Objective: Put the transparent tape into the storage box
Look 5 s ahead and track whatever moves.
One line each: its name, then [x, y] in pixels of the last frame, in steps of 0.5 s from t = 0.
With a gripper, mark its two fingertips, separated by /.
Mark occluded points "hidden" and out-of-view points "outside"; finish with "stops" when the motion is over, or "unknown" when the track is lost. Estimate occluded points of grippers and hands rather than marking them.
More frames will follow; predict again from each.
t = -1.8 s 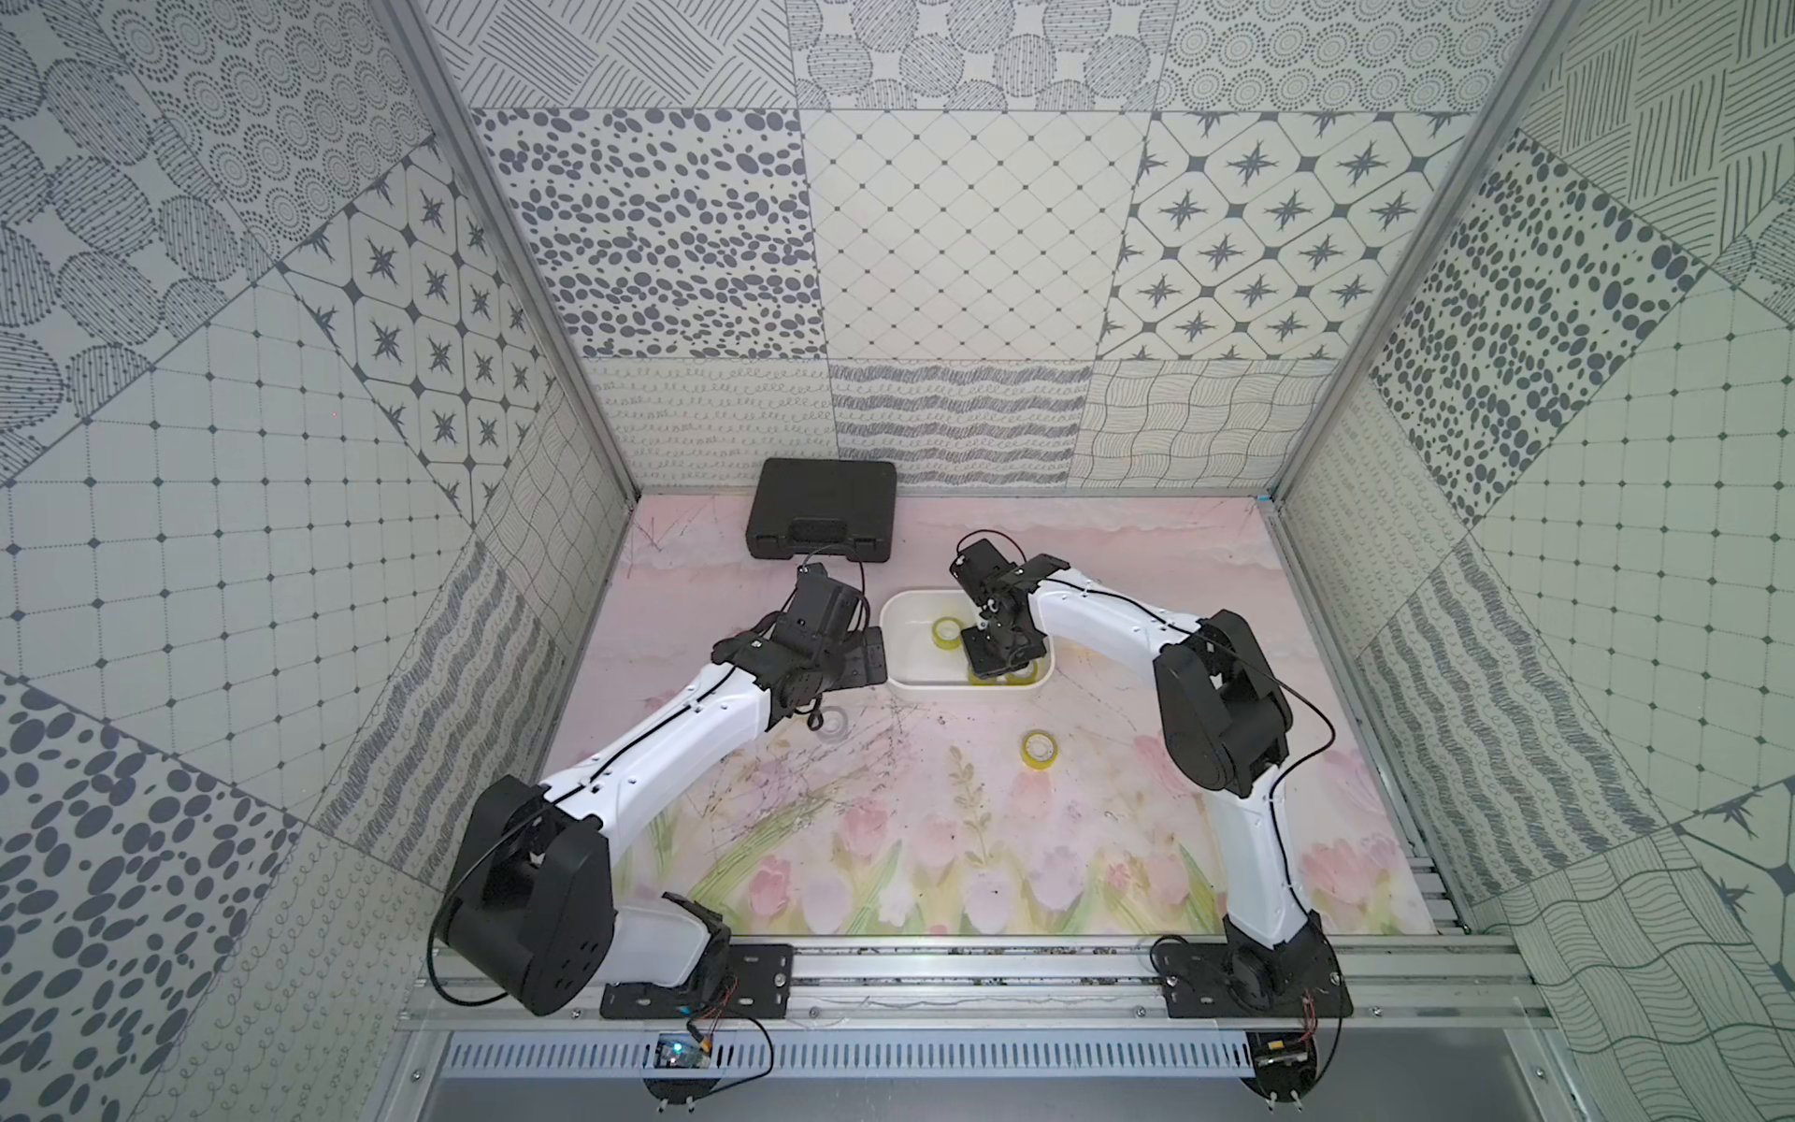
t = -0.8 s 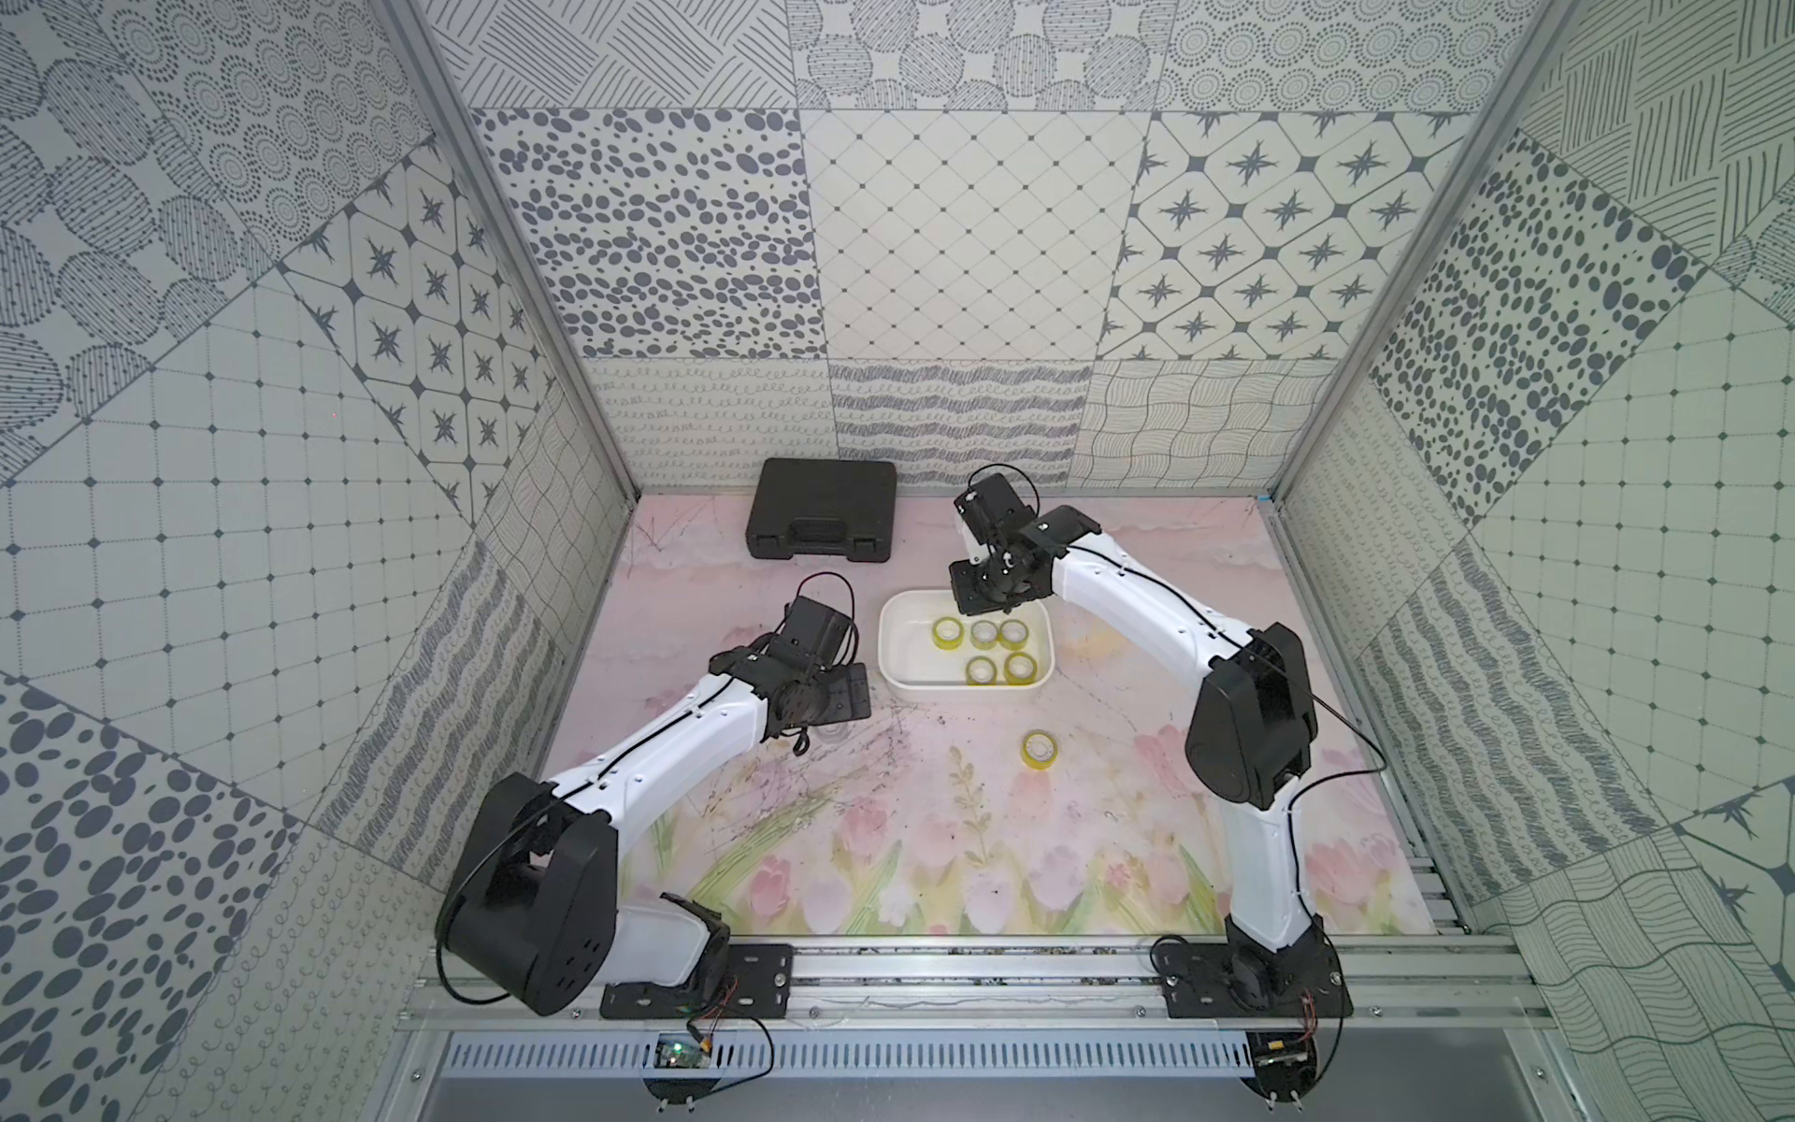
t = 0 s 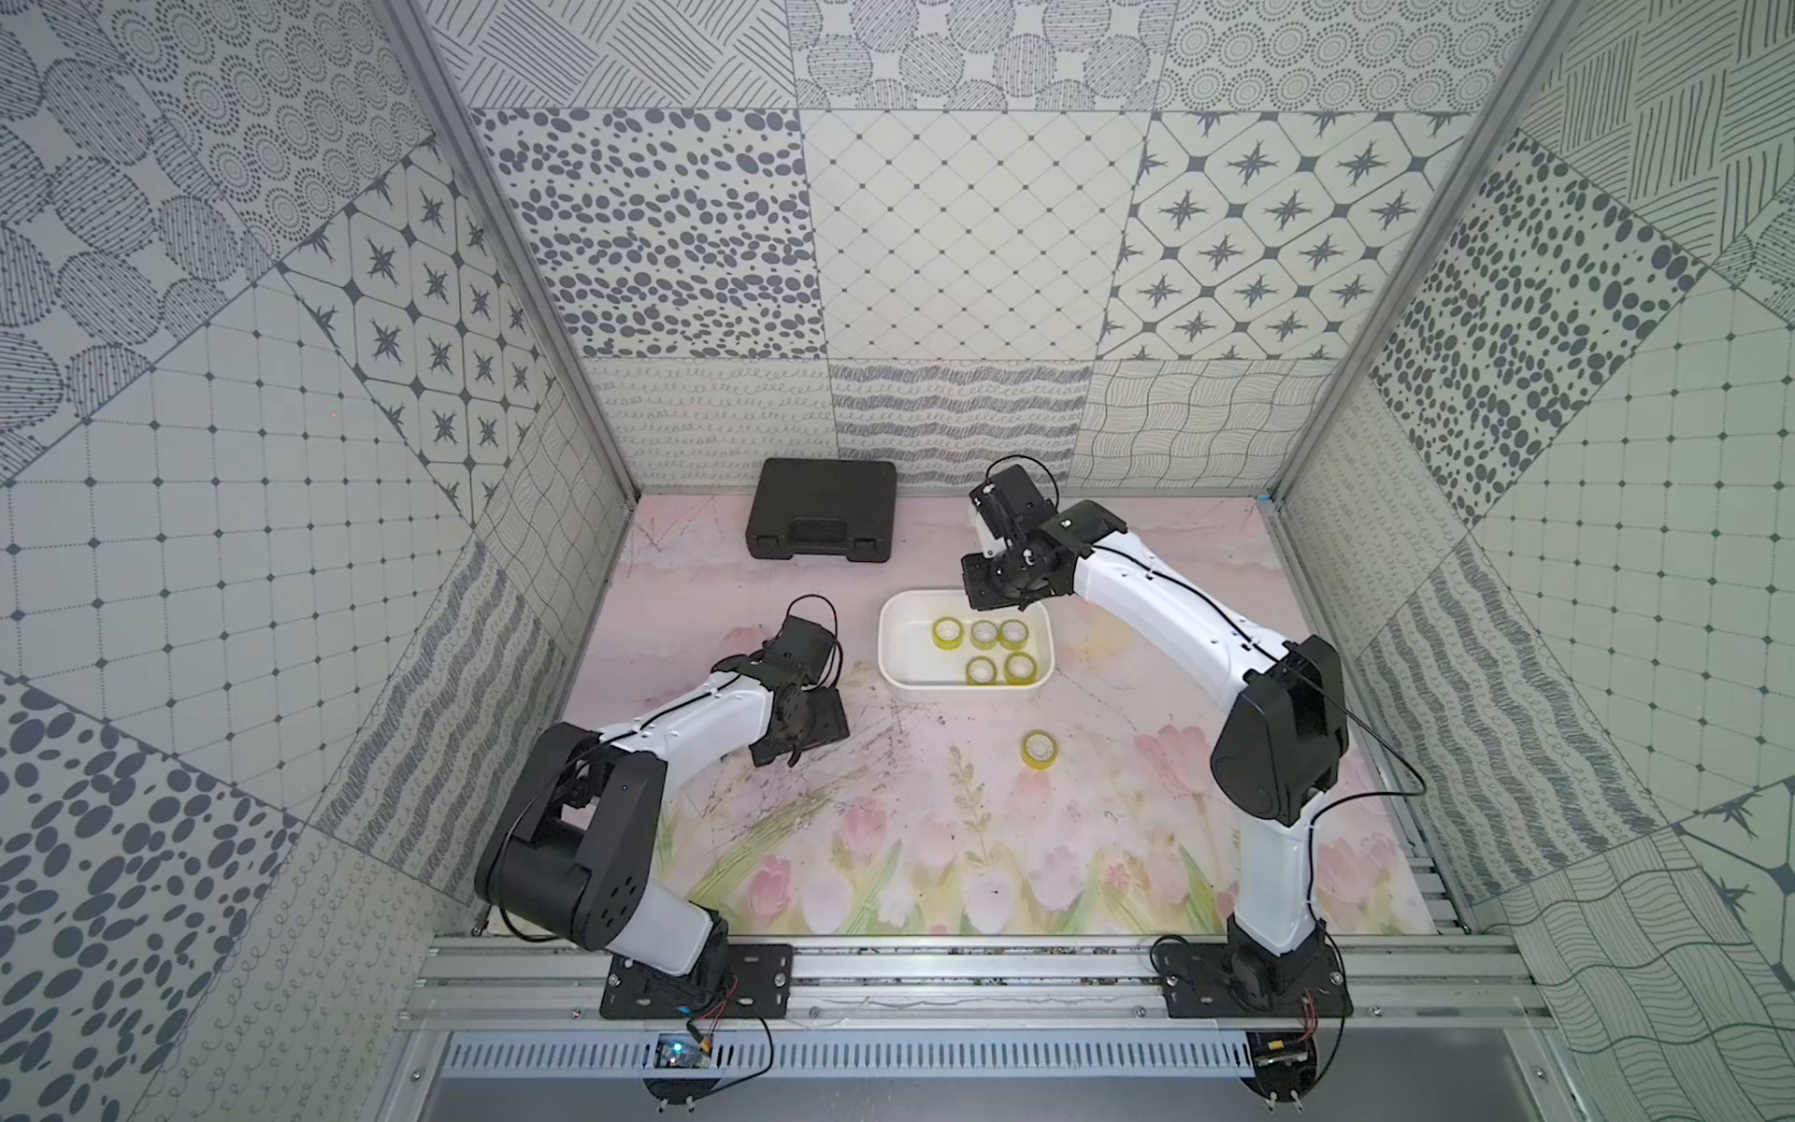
left gripper: [844, 738]/[836, 704] [838, 734]/[832, 710] [838, 714]/[833, 694] [879, 659]/[875, 639] [922, 650]/[920, 631] [945, 673]/[945, 653] [949, 679]/[949, 659] [951, 678]/[951, 658] [954, 672]/[955, 644] [954, 644]/[956, 601] [919, 654]/[918, 607]
right gripper: [973, 606]/[965, 564] [973, 606]/[965, 564] [974, 604]/[966, 562] [979, 593]/[975, 549] [997, 579]/[996, 534] [1009, 578]/[1009, 531] [1011, 583]/[1011, 536] [1013, 586]/[1013, 539] [1018, 593]/[1021, 548] [1032, 650]/[1036, 605] [1030, 739]/[1027, 694]

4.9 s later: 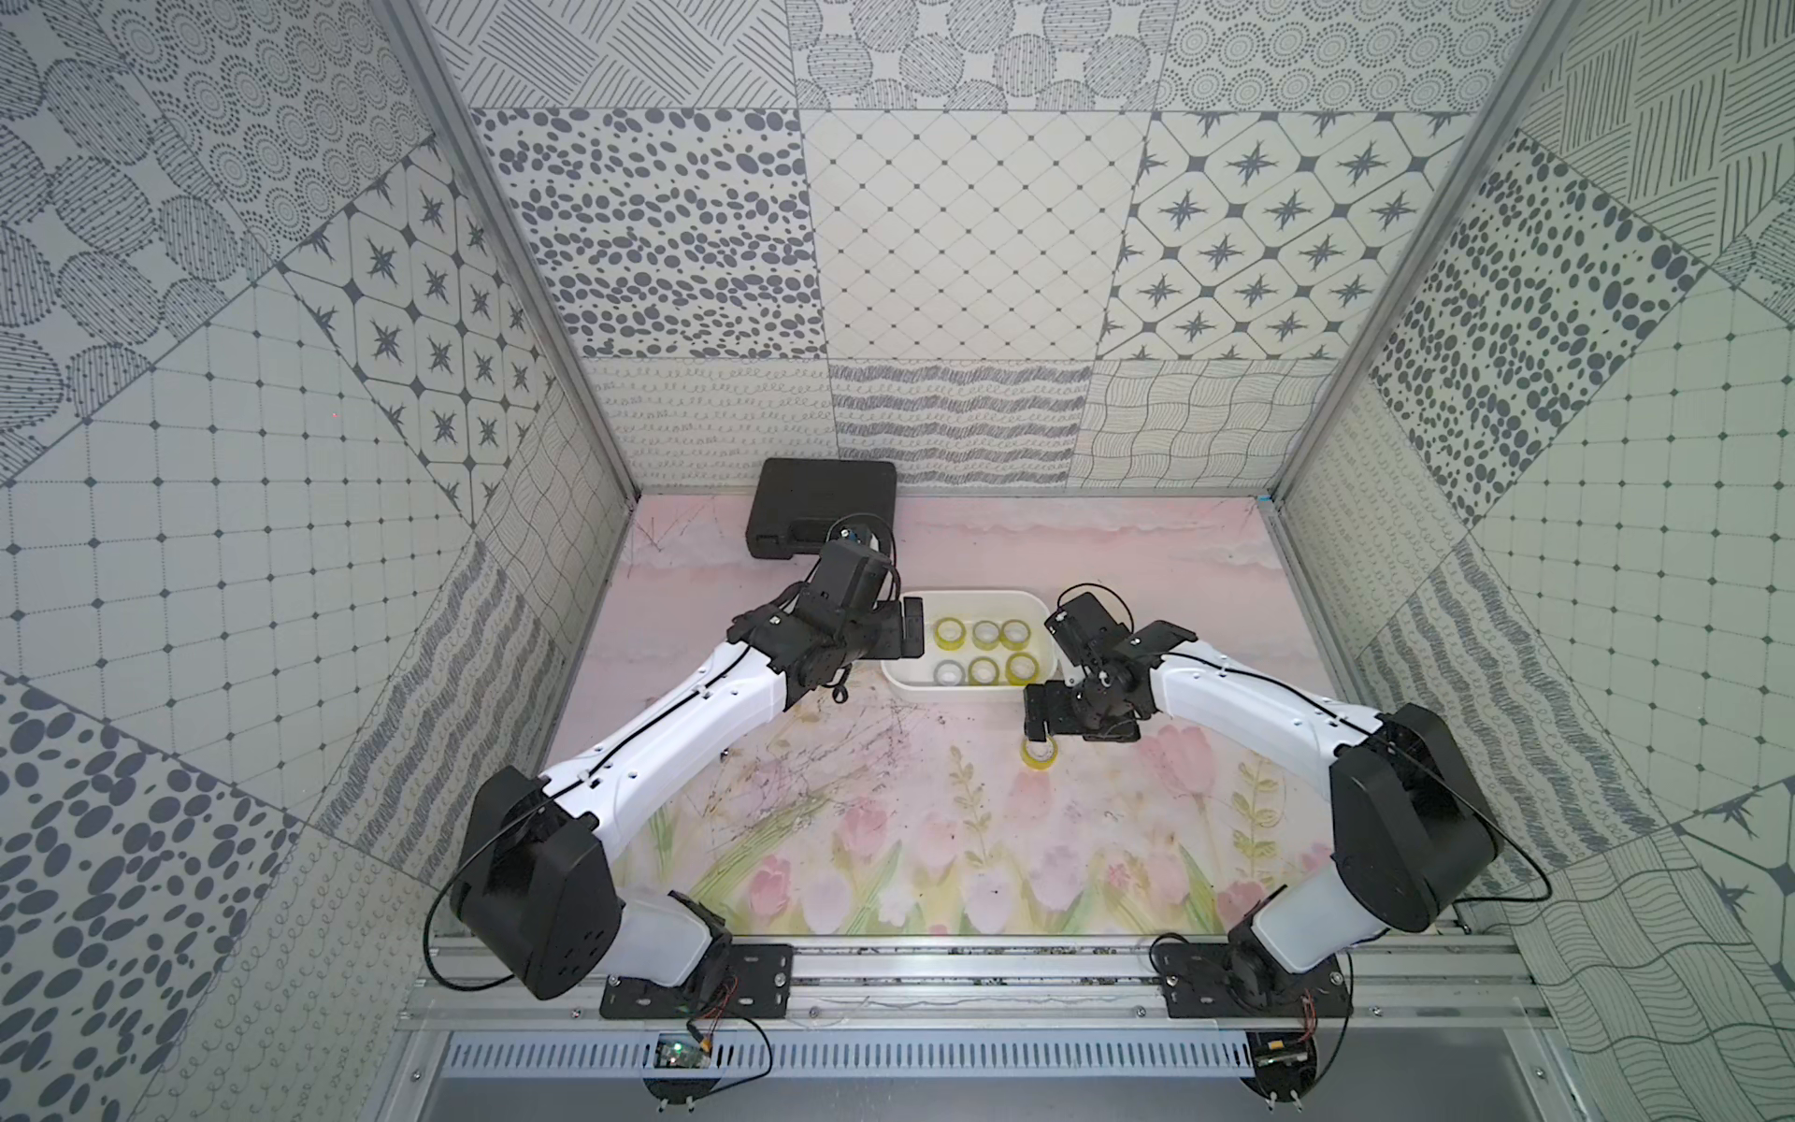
clear tape roll with yellow core: [1038, 749] [1038, 749] [1038, 749] [1038, 749] [1038, 749] [1042, 745] [1019, 669] [963, 618] [919, 629] [915, 650] [920, 658]
left gripper: [920, 654]/[920, 606] [910, 660]/[908, 612] [900, 666]/[897, 619] [896, 669]/[893, 622] [895, 670]/[892, 623] [895, 670]/[892, 623] [897, 655]/[892, 606] [891, 643]/[885, 594] stops
right gripper: [1029, 738]/[1027, 693] [1032, 747]/[1029, 704] [1034, 756]/[1032, 716] [1037, 757]/[1034, 727] [1038, 757]/[1035, 732] [1042, 754]/[1039, 728] [1023, 679]/[1020, 652] [967, 627]/[963, 601] [923, 634]/[916, 609] [919, 653]/[911, 628] [923, 661]/[914, 635]

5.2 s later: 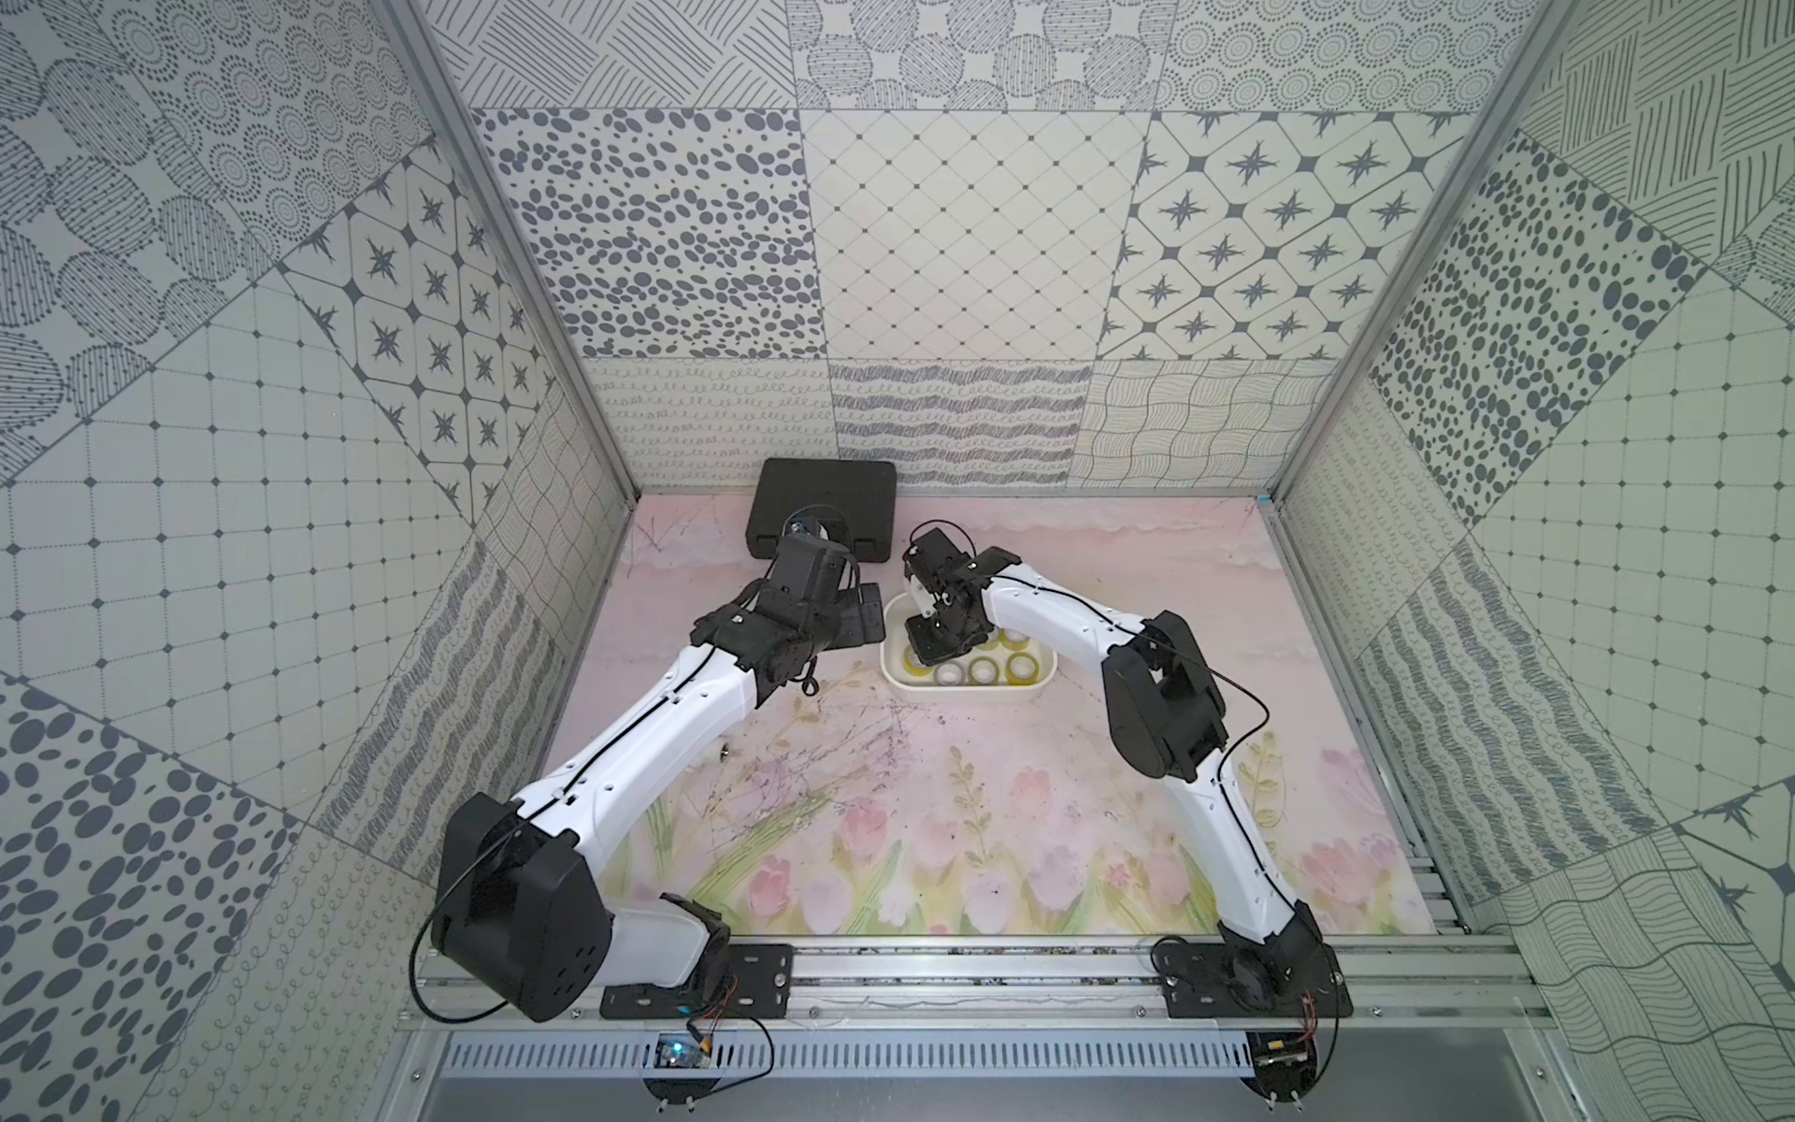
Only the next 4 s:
left gripper: [881, 637]/[878, 589] [881, 640]/[878, 592] [879, 641]/[874, 591] [853, 669]/[853, 622] [811, 696]/[811, 653] [798, 713]/[795, 670] stops
right gripper: [923, 662]/[914, 637] [920, 654]/[908, 617] [925, 614]/[914, 571] [1072, 608]/[1076, 563] [1130, 637]/[1140, 594] [1149, 668]/[1159, 625] [1142, 686]/[1148, 641] stops

